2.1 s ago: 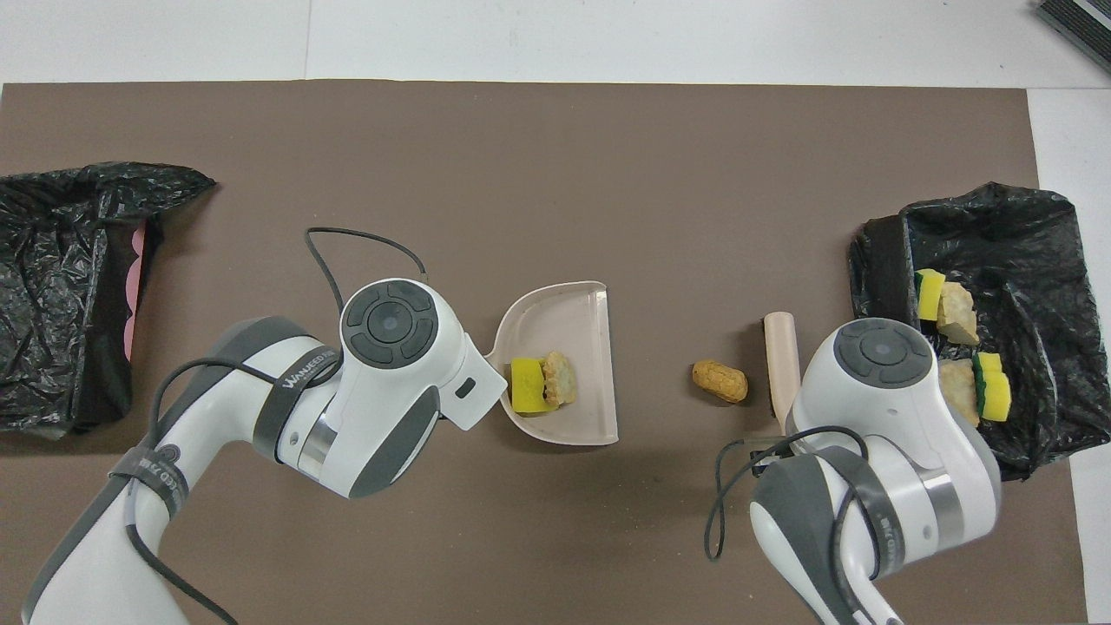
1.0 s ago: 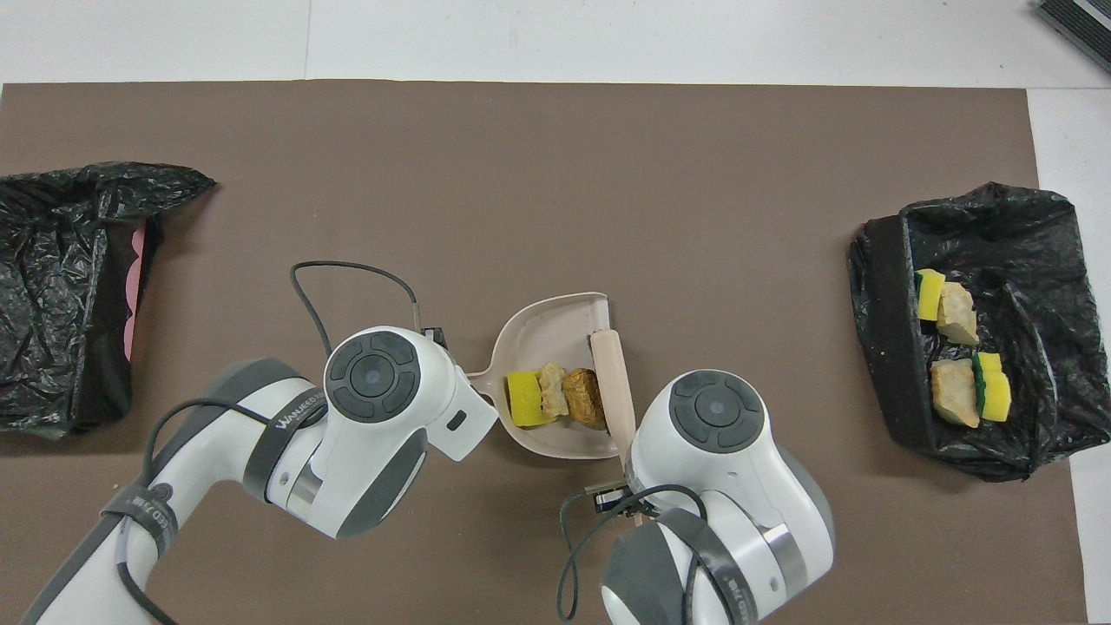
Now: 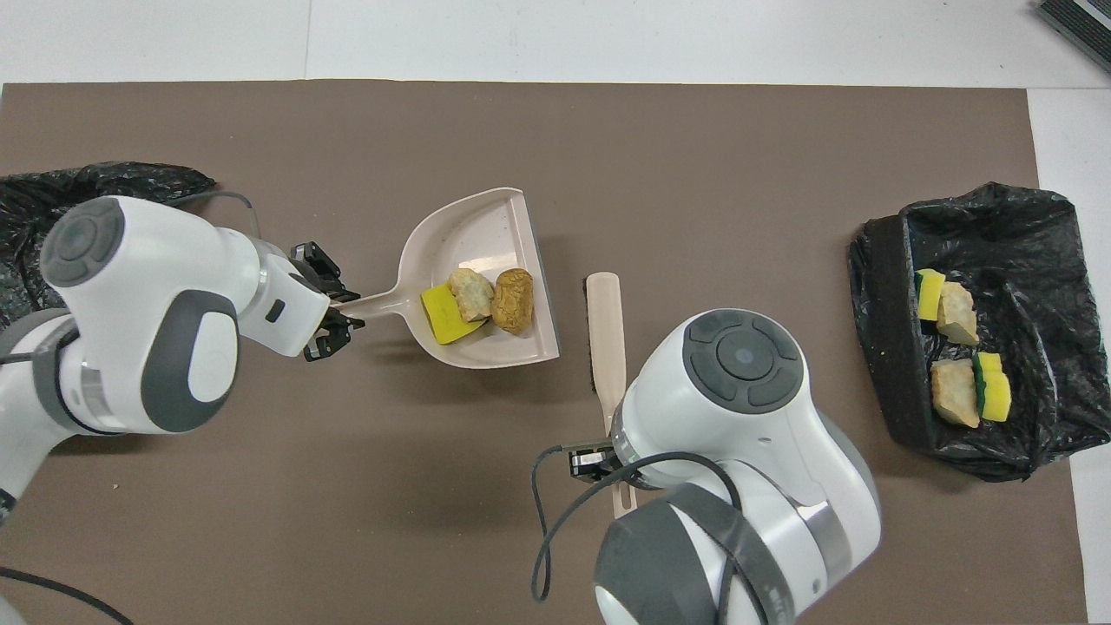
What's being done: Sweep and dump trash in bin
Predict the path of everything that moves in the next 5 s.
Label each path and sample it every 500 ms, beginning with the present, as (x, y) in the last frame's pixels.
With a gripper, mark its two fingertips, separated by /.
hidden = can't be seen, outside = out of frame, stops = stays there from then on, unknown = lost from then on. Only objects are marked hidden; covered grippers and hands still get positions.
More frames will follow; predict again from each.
beige dustpan: (469, 285) (350, 247) (215, 233) (75, 259) (13, 285) (0, 299) hidden hidden (5, 271) (97, 248) (105, 245)
beige hand brush: (613, 391) (579, 452) (543, 493) (520, 506) stops
brown nugget: (512, 299) (397, 262) (264, 248) (115, 274) (29, 301) (16, 321) (49, 332) stops
pale bread piece: (470, 293) (352, 258) (216, 246) (65, 273) hidden hidden (25, 294) stops
yellow sponge piece: (450, 312) (333, 280) (200, 271) (56, 297) hidden hidden hidden (0, 318) hidden hidden hidden
robot's left gripper: (349, 316)/(345, 293) (230, 279)/(225, 254) (78, 287)/(73, 262) outside outside outside outside outside outside outside (151, 334)/(127, 318)
robot's right gripper: (632, 475)/(610, 476) (604, 524)/(582, 524) (561, 565)/(540, 566) (526, 578)/(507, 578) (530, 584)/(511, 584) (539, 584)/(508, 584) (538, 524)/(495, 520) (616, 435)/(543, 414) (786, 348)/(702, 333) (931, 321)/(840, 314) (1000, 281)/(904, 274)

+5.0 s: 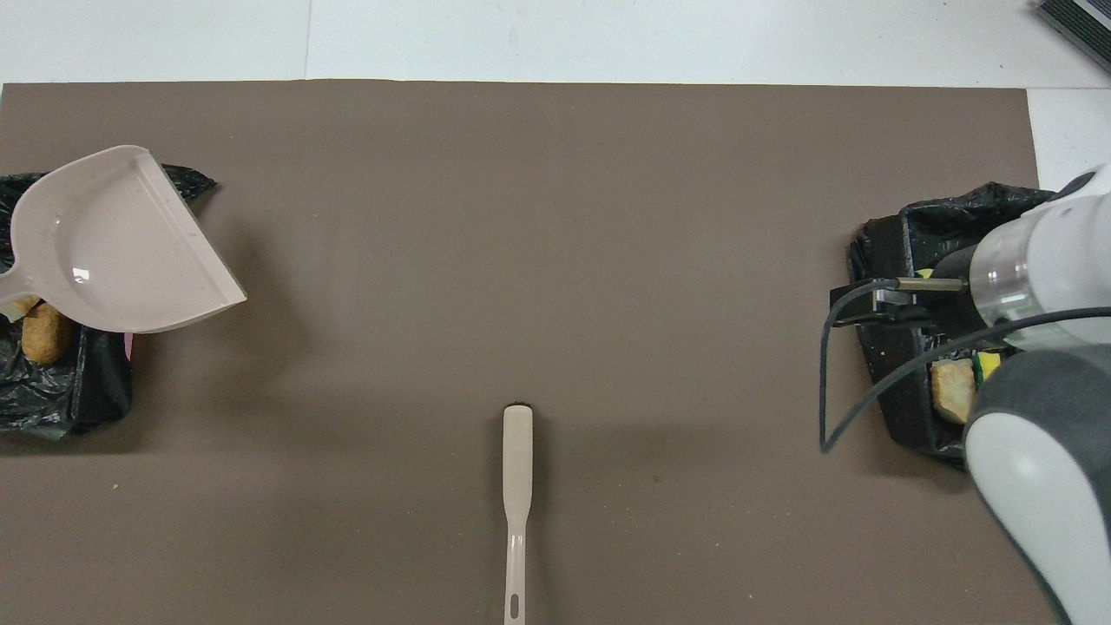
beige dustpan: (106, 245) (383, 240) (491, 251) (512, 258) (515, 260) stops
robot's left gripper: (163, 335)/(139, 319) (358, 344)/(333, 334) (485, 346)/(462, 341) (510, 344)/(487, 342) (526, 337)/(466, 333) (457, 286)/(388, 288) (308, 258)/(232, 252) (186, 261)/(107, 249) (132, 259)/(48, 256) (97, 295)/(4, 288) (89, 301)/outside
robot's right gripper: (1002, 279)/(906, 272) (1011, 277)/(912, 271) (1025, 274)/(924, 268) (1047, 274)/(941, 267) (1078, 294)/(967, 285) (1090, 303)/(979, 291) (1088, 309)/(978, 298) stops

